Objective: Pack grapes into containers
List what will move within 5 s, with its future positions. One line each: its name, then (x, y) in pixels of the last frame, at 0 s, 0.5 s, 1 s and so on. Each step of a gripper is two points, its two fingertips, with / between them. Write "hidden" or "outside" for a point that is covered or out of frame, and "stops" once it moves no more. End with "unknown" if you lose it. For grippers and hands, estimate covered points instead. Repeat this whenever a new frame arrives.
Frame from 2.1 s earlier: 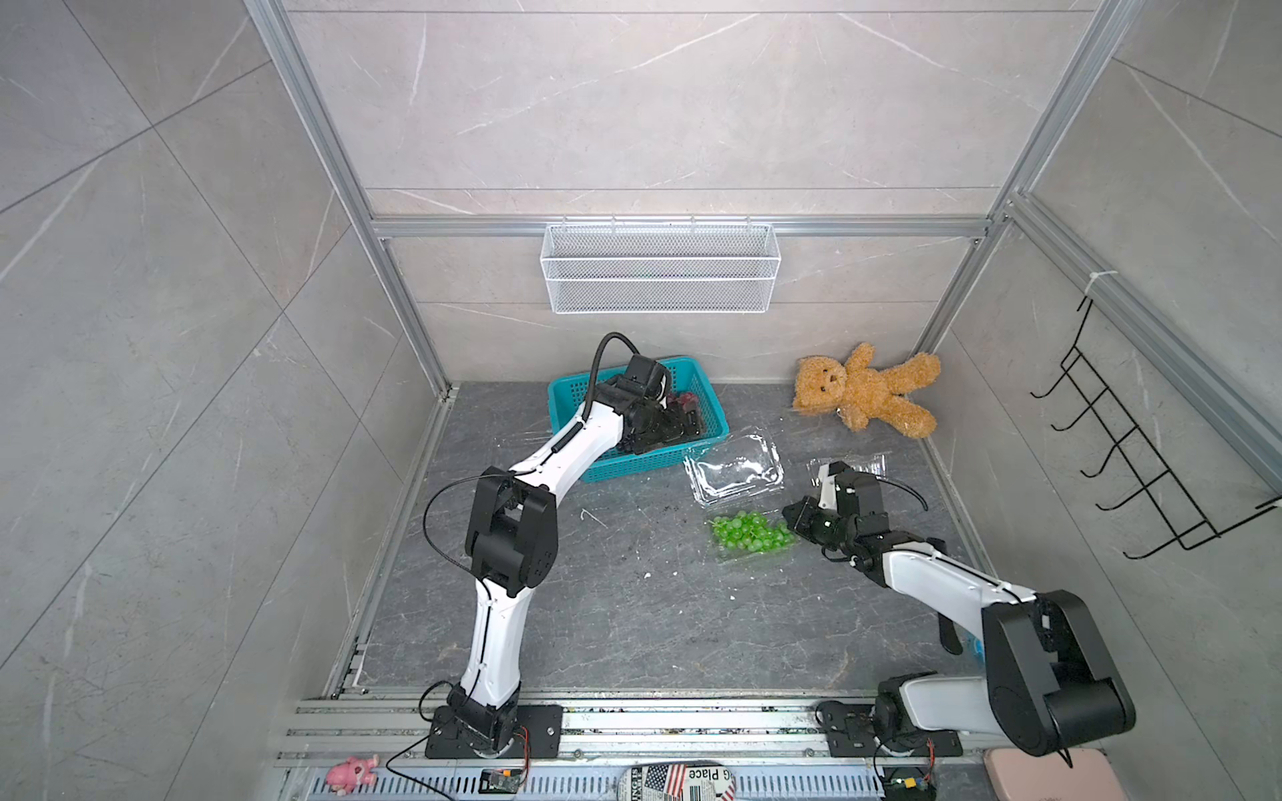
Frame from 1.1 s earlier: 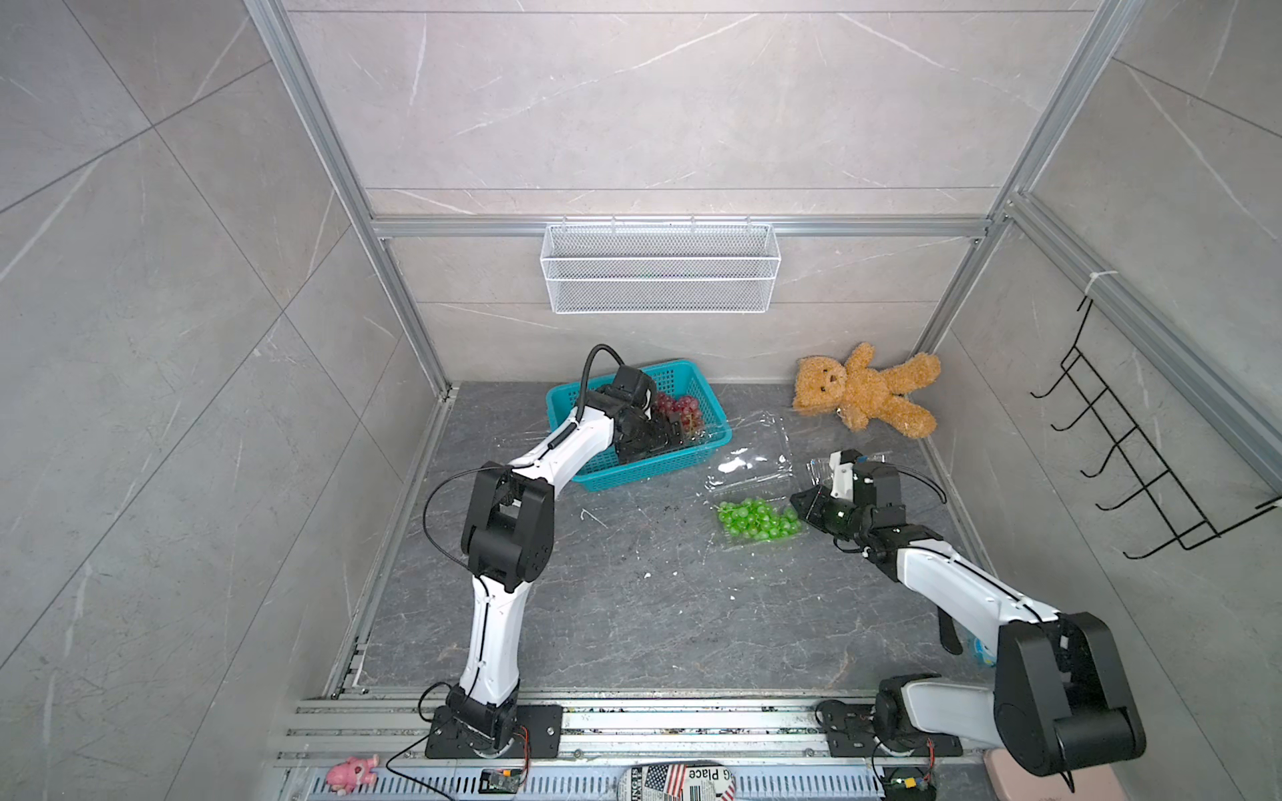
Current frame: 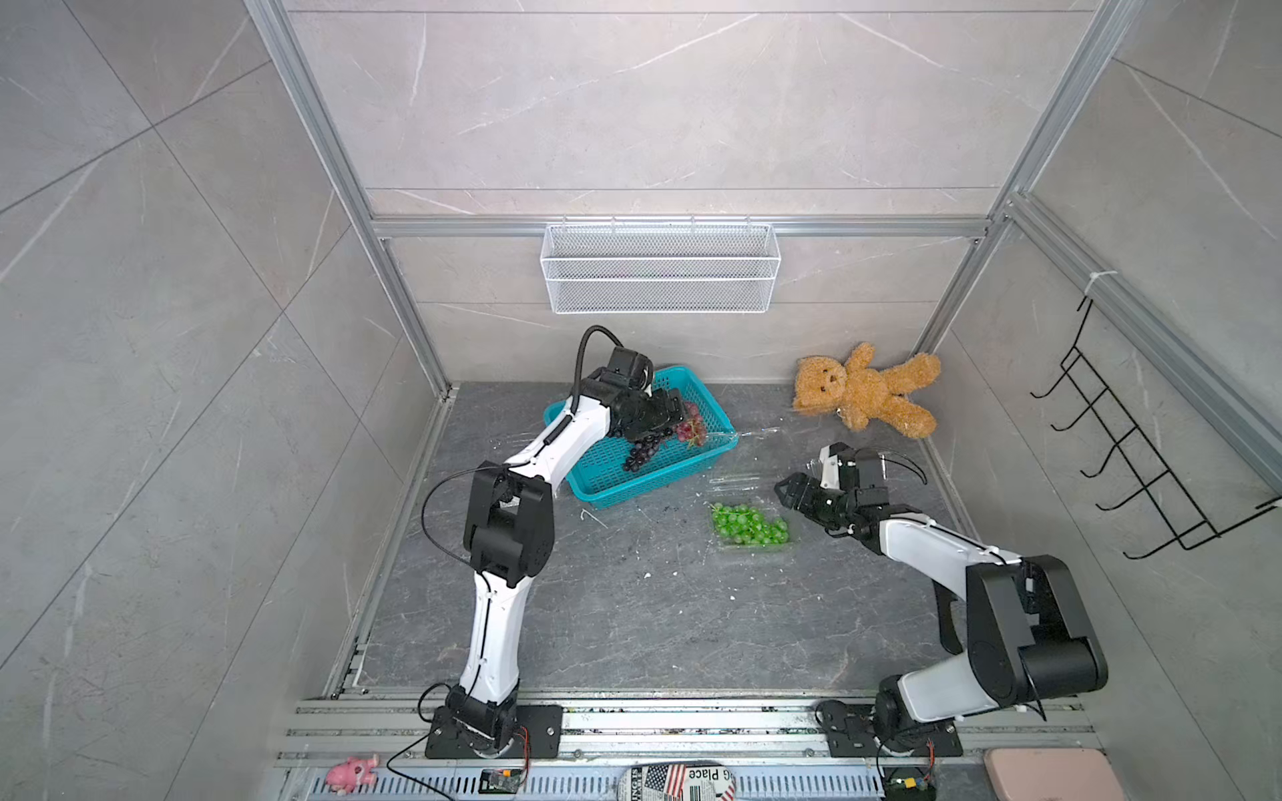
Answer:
red grape bunch: (689, 425) (689, 425) (689, 425) (689, 423) (685, 413) (673, 403) (681, 415) (735, 464) (779, 500) (795, 505) (777, 513)
robot's left gripper: (656, 429)/(690, 414) (680, 431)/(698, 420) (689, 423)/(697, 418) (691, 419)/(692, 419) (684, 410)/(685, 409) (666, 386)/(667, 385) (673, 397)/(674, 397) (728, 458)/(730, 458) (775, 501)/(776, 501) (793, 496)/(794, 496) (773, 507)/(774, 507)
robot's right gripper: (776, 487)/(803, 502) (777, 463)/(813, 481) (778, 465)/(816, 482) (780, 463)/(818, 480) (780, 462)/(818, 480) (780, 461)/(817, 480) (782, 464)/(820, 484) (795, 480)/(834, 500) (816, 492)/(855, 516) stops

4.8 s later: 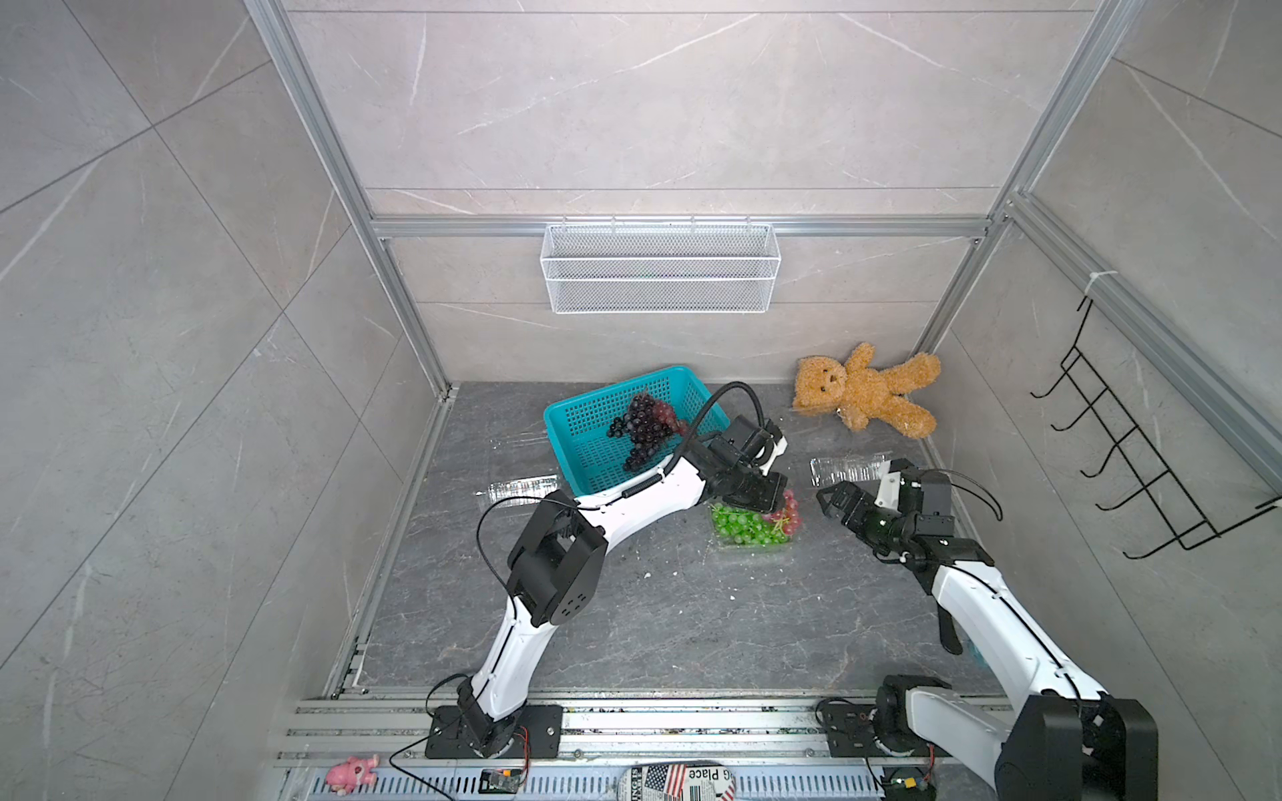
red grape bunch: (783, 513) (765, 513) (761, 509) stops
robot's left gripper: (781, 503)/(782, 503) (757, 505)/(758, 505) (742, 497)/(757, 501) (727, 485)/(756, 492) (709, 467)/(751, 474) (681, 437)/(725, 440) (696, 429)/(738, 430) (721, 436)/(763, 438) (723, 464)/(765, 466) (733, 486)/(775, 487) (728, 501)/(770, 501)
robot's right gripper: (819, 494)/(855, 520) (816, 496)/(852, 522) (802, 502)/(834, 525) (777, 515)/(805, 531) (769, 517)/(798, 530) (762, 522)/(793, 533) (765, 513)/(803, 525) (783, 497)/(823, 515) (793, 486)/(826, 510) (799, 474)/(828, 499) (788, 511)/(806, 530)

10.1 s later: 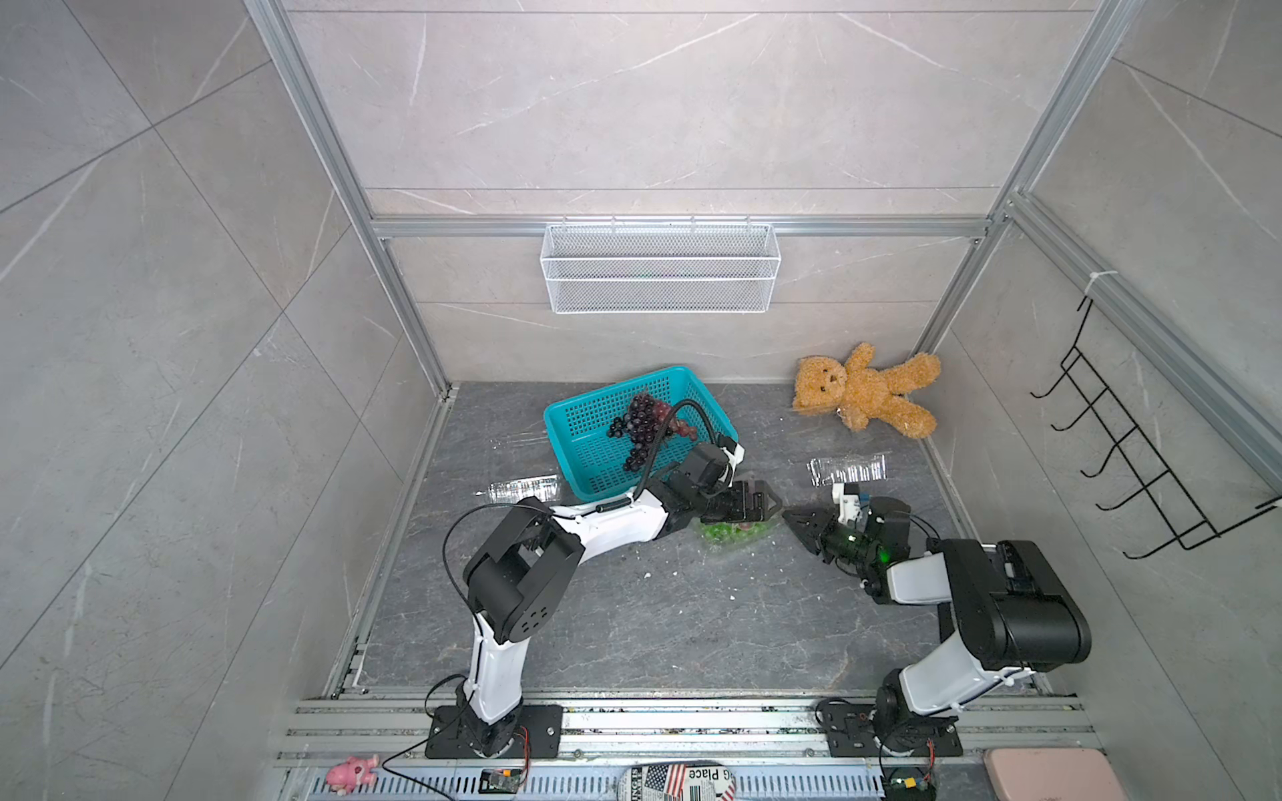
robot's left gripper: (739, 508)/(779, 505) (738, 507)/(778, 503) (734, 507)/(774, 503) (728, 505)/(768, 500) (674, 515)/(718, 510) (681, 515)/(716, 498) (708, 491)/(742, 474) (688, 499)/(726, 489) (677, 541)/(697, 530) (686, 533)/(698, 523) (698, 528)/(707, 520)
robot's right gripper: (783, 515)/(785, 520) (783, 518)/(785, 522) (781, 517)/(783, 520) (780, 518)/(782, 523) (781, 494)/(799, 517) (757, 505)/(785, 522) stops

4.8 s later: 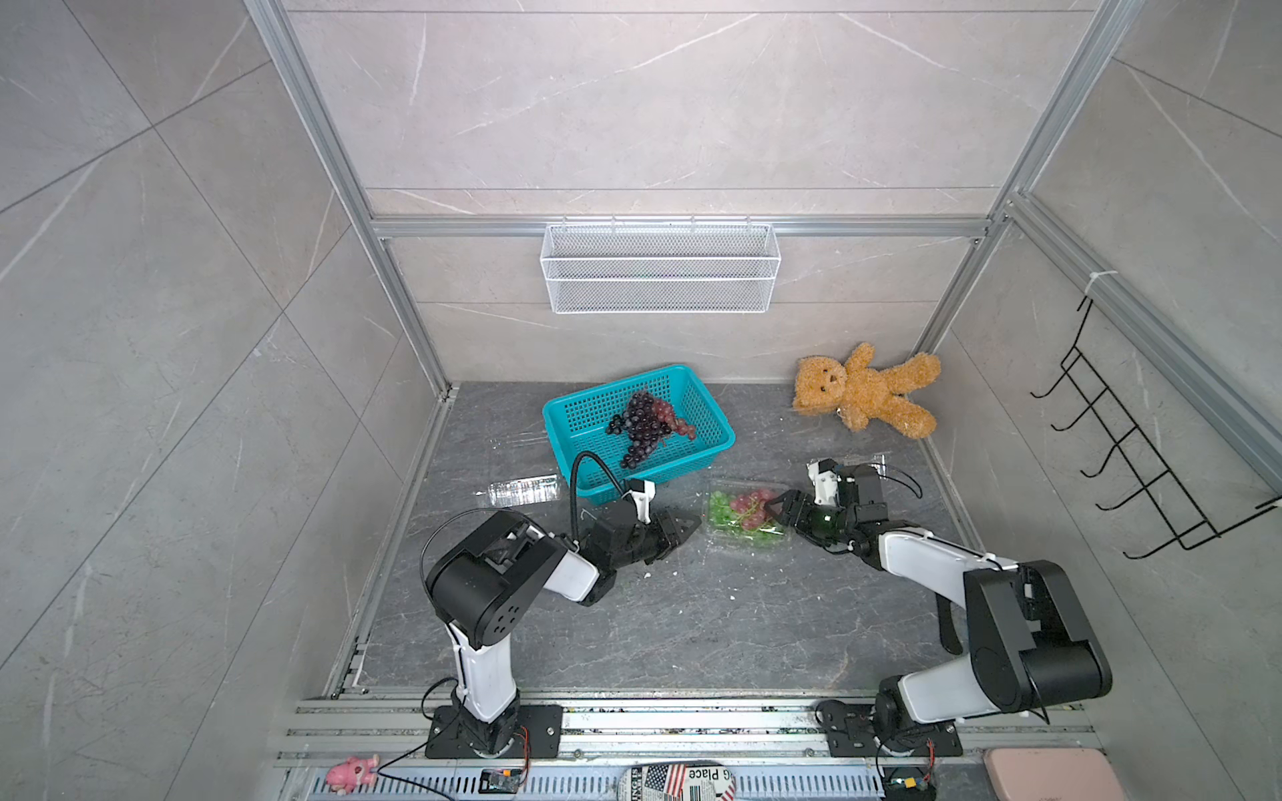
robot's left gripper: (690, 530)/(701, 521) (700, 531)/(706, 526) (706, 528)/(709, 525) (709, 527)/(714, 524) (712, 526)/(713, 525) (699, 532)/(712, 526) (646, 514)/(673, 500) (608, 504)/(633, 488) (598, 489)/(623, 472) (641, 503)/(676, 486) (710, 501)/(746, 488)

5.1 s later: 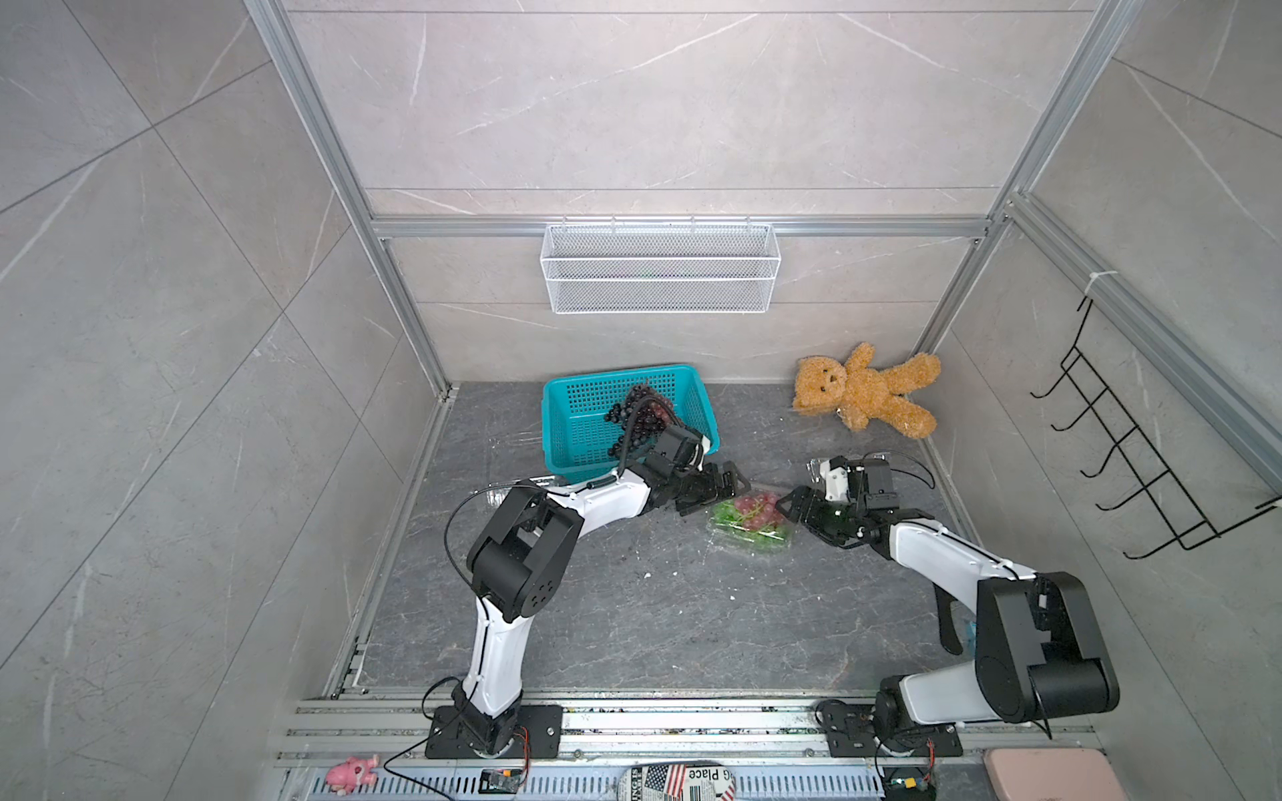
clear clamshell container: (751, 517) (755, 512) (759, 507) (755, 501) (748, 484) (745, 467) (744, 449) (741, 431) stops
green grape bunch: (747, 521) (750, 517) (754, 513) (749, 507) (744, 490) (741, 472) (740, 454) (737, 437) stops
red grape bunch: (759, 511) (763, 506) (767, 501) (767, 497) (760, 479) (756, 461) (754, 443) (749, 425) stops
robot's left gripper: (713, 502)/(750, 488) (727, 494)/(764, 480) (708, 502)/(748, 491) (692, 508)/(730, 495) (682, 504)/(718, 487) (675, 501)/(711, 484) (673, 501)/(708, 483) (670, 499)/(705, 481) (668, 499)/(703, 480) (685, 480)/(720, 462) (722, 487)/(757, 471)
robot's right gripper: (776, 505)/(802, 521) (777, 492)/(799, 506) (778, 486)/(812, 507) (758, 530)/(793, 548) (736, 511)/(770, 531) (730, 491)/(761, 514) (724, 460)/(756, 483) (723, 440)/(758, 459) (728, 442)/(764, 461) (782, 400)/(822, 421) (803, 457)/(843, 480)

